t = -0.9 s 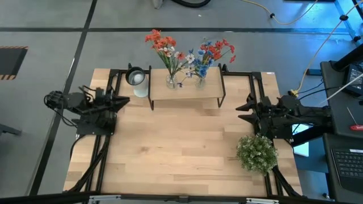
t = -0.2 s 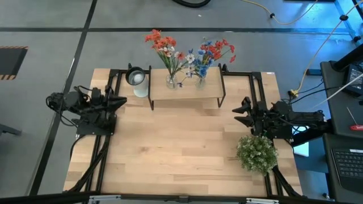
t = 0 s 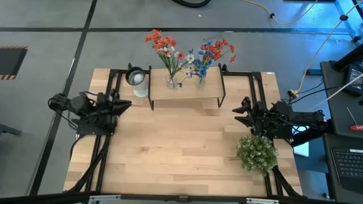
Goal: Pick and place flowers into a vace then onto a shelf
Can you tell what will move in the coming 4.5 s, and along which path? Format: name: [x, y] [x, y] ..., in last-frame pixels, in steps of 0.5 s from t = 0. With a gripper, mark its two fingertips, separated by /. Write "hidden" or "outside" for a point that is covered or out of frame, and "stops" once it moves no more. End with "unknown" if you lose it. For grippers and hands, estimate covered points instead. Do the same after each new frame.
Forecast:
robot's left gripper: [132, 103]/[132, 104] [137, 101]/[138, 103] [139, 97]/[139, 98] stops
robot's right gripper: [235, 117]/[233, 111] [233, 112]/[233, 106] [232, 112]/[232, 107] [233, 114]/[232, 108] [231, 115]/[230, 109] [228, 116]/[228, 111] [228, 116]/[228, 110] [230, 114]/[231, 107] [227, 117]/[228, 110] [227, 117]/[228, 110]

